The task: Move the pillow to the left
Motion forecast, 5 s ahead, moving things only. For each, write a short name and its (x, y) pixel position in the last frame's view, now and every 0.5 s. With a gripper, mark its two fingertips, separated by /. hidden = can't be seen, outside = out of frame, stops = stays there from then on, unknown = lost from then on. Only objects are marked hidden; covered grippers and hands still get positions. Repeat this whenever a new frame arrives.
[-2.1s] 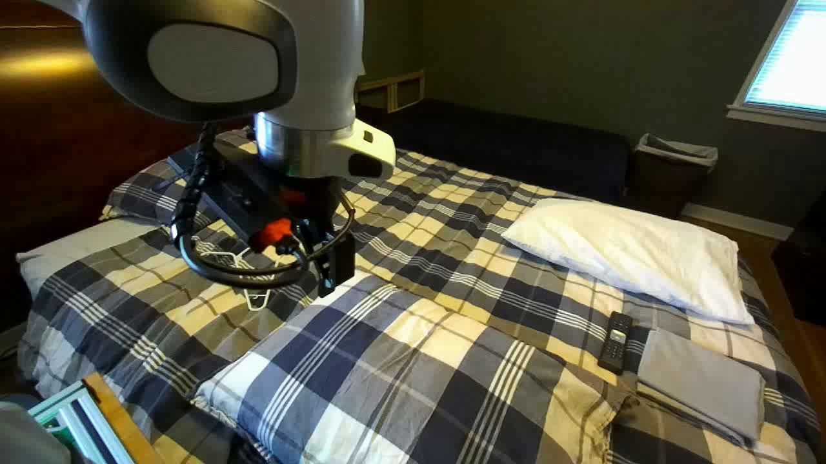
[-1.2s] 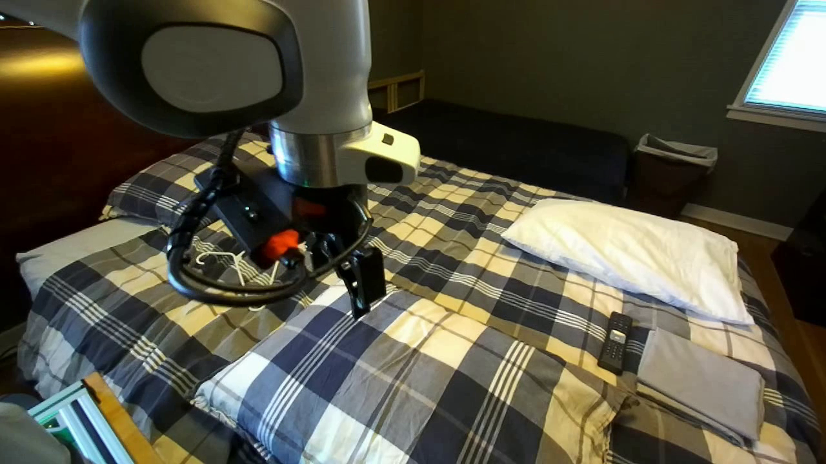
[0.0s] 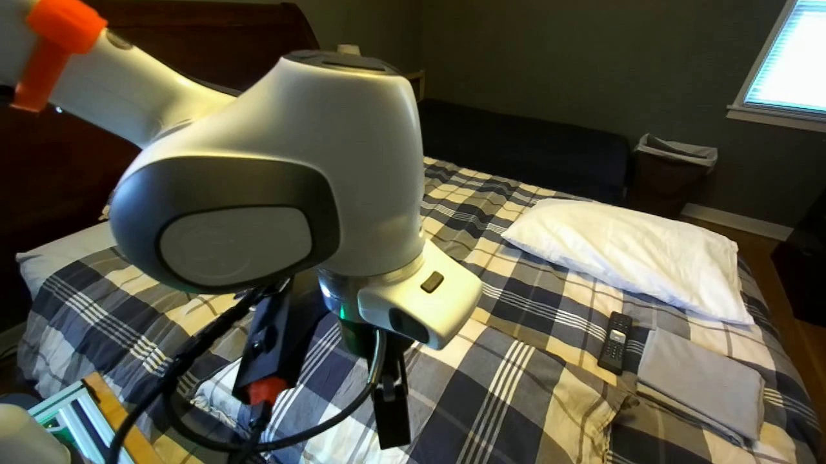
gripper: (397, 436)/(387, 365) outside/(419, 389) outside/(420, 386) stops

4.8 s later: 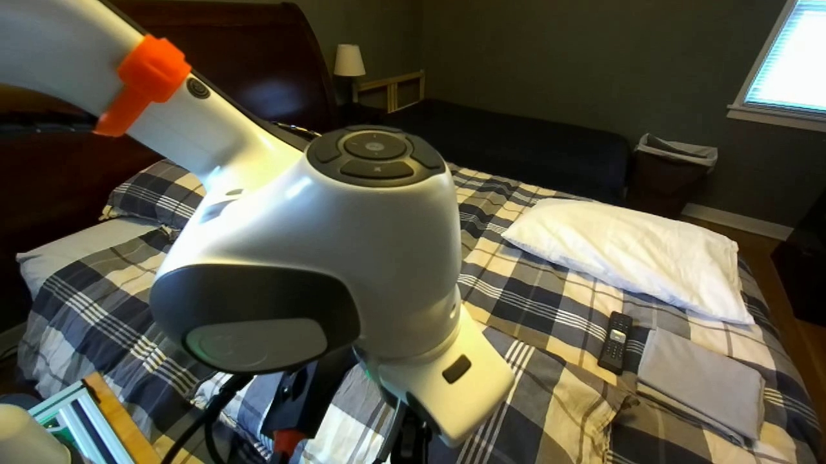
plaid pillow: (413, 392) (413, 392) (413, 392) (413, 392) (413, 392) (413, 392) (411, 394) (411, 391) (412, 369) (413, 346) (412, 308)
gripper: outside/(424, 386) outside/(424, 386) outside/(427, 407) outside outside outside outside outside (470, 437)/(470, 437) (454, 322)/(454, 322) (459, 309)/(459, 309)

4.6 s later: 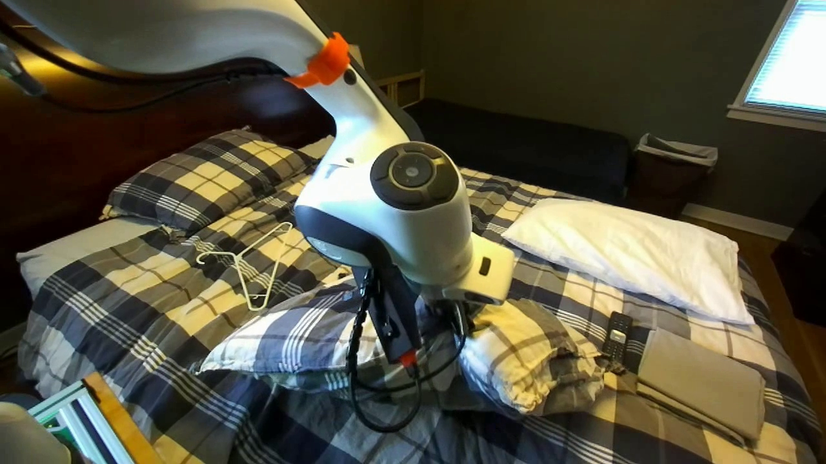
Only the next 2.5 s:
plaid pillow: (413, 342) (412, 300) (410, 258) (407, 245) (391, 230) (371, 214)
gripper: (450, 314)/(450, 314) (466, 289)/(466, 289) (442, 184)/(442, 184) (415, 153)/(415, 153) (401, 147)/(401, 147) (347, 119)/(347, 119)

